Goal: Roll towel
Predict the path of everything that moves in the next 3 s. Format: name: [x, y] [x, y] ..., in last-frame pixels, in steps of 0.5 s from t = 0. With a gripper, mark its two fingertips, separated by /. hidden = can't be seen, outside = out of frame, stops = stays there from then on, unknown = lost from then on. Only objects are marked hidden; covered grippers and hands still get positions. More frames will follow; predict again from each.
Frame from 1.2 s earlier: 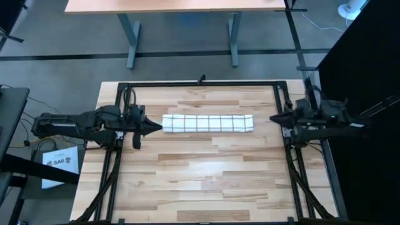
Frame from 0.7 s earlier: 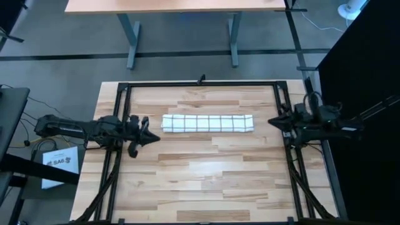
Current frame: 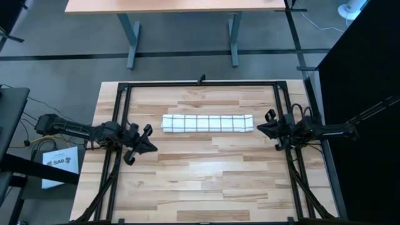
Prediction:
robot's left gripper: [158, 150]/[158, 150] [154, 147]/[154, 147] [157, 139]/[157, 139] stops

